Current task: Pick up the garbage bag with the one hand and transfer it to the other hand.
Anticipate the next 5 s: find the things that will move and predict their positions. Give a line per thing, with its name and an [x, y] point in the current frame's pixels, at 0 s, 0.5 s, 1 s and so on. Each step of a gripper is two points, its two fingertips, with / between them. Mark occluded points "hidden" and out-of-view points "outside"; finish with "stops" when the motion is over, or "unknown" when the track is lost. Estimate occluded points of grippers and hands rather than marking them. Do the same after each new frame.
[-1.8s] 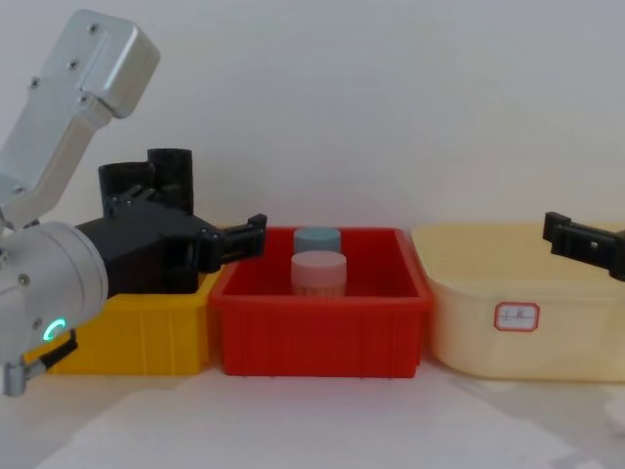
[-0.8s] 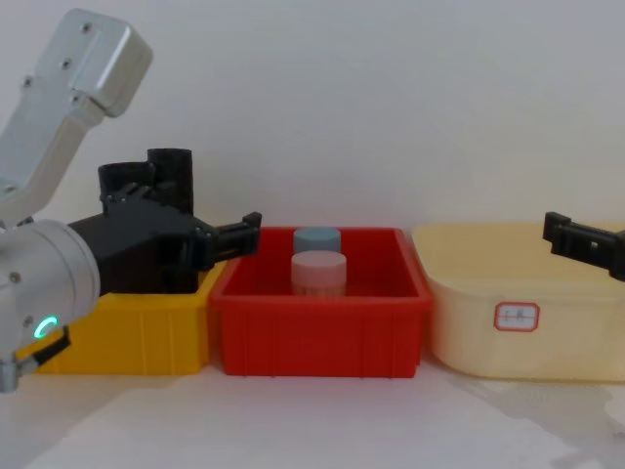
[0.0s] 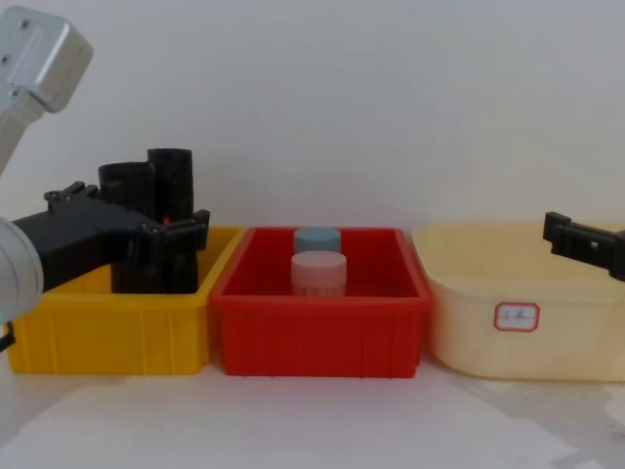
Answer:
black garbage bag roll: [135, 255] [135, 255] [135, 255] [135, 255] [135, 255] [138, 255] [137, 254] [156, 218] [192, 157] [228, 97] [293, 87]
left gripper: [203, 229]/[112, 194] [176, 220]/[86, 189] [144, 214]/[49, 184] [131, 217]/[41, 192] [163, 213]/[78, 194] [184, 204]/[104, 189] [171, 195]/[105, 184] [175, 151]/[120, 143] [203, 82]/[152, 75] [230, 14]/[184, 8] [292, 9]/[248, 5]
right gripper: [550, 229]/[623, 212] [550, 229]/[623, 212] [550, 229]/[623, 212] [550, 229]/[623, 212] [550, 229]/[623, 212] [550, 229]/[623, 212] [550, 229]/[623, 212] [550, 229]/[623, 212] [550, 229]/[623, 212] [550, 229]/[623, 212] [535, 217]/[616, 200]

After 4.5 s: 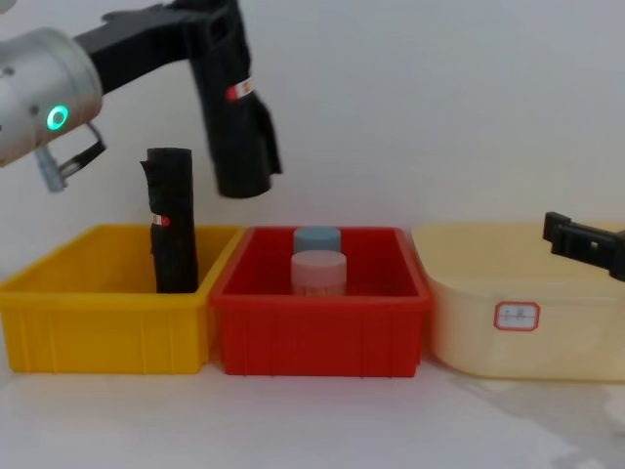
black garbage bag roll: [228, 97] [293, 87] [357, 78] [421, 68] [425, 68] [428, 68] [429, 68] [421, 71] [420, 71] [437, 64] [524, 68]
left gripper: [230, 14]/[184, 8] [292, 9]/[248, 5] [354, 5]/[312, 3] [415, 0]/[376, 0] [418, 0]/[379, 0] [420, 0]/[381, 0] [422, 0]/[383, 0] [422, 0]/[383, 0] [424, 0]/[377, 0] [435, 0]/[356, 0] [430, 0]/[356, 0]
right gripper: [550, 229]/[623, 212] [535, 217]/[616, 200] [521, 205]/[607, 189] [507, 193]/[599, 177] [461, 171]/[552, 152] [416, 148]/[506, 126] [379, 133]/[467, 109] [379, 131]/[448, 111] [385, 128]/[441, 111] [403, 122]/[458, 107] [488, 126]/[543, 113]

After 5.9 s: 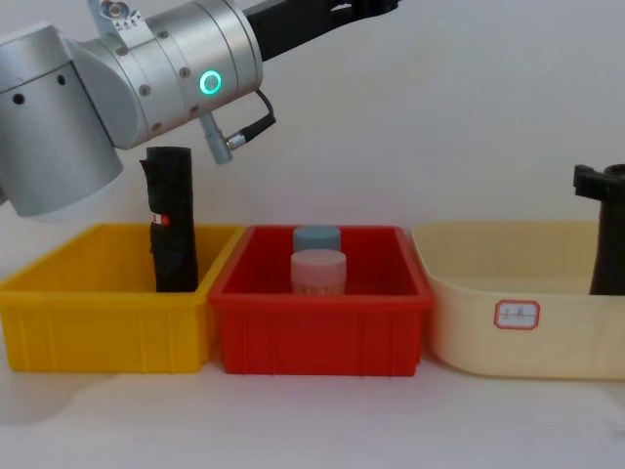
pink-lidded toothpick jar: [318, 296] [318, 296] [318, 296] [318, 296] [318, 296] [319, 296] [320, 294] [321, 293] [320, 292] [319, 287] [326, 260]
left gripper: [430, 0]/[356, 0] [430, 0]/[356, 0] [412, 0]/[338, 0] outside outside outside outside outside outside outside outside
right gripper: [579, 181]/[623, 162] [584, 116]/[623, 103] [540, 86]/[623, 74] [478, 128]/[562, 114] [406, 157]/[484, 139] [342, 186]/[414, 163] [326, 225]/[391, 196] [310, 263]/[367, 228] [303, 277]/[351, 244] [303, 271]/[342, 243] [309, 241]/[350, 215]

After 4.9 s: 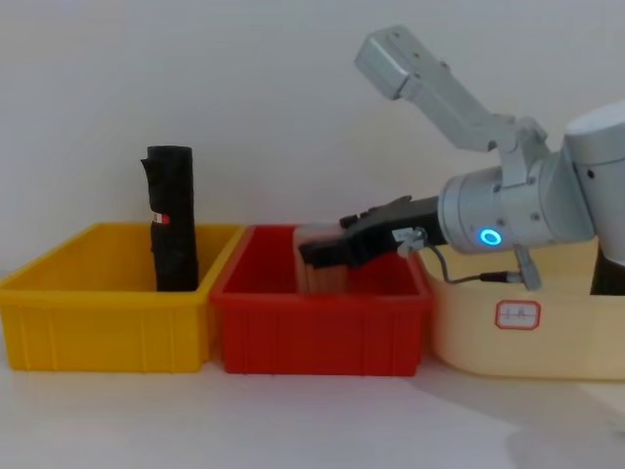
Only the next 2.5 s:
pink-lidded toothpick jar: [321, 270] [345, 219] [426, 198] [500, 204] hidden hidden
right gripper: [304, 253]/[345, 226] [330, 193]/[372, 174] [410, 155]/[458, 138] [481, 149]/[536, 132] [474, 188]/[539, 163] [472, 191]/[537, 166]

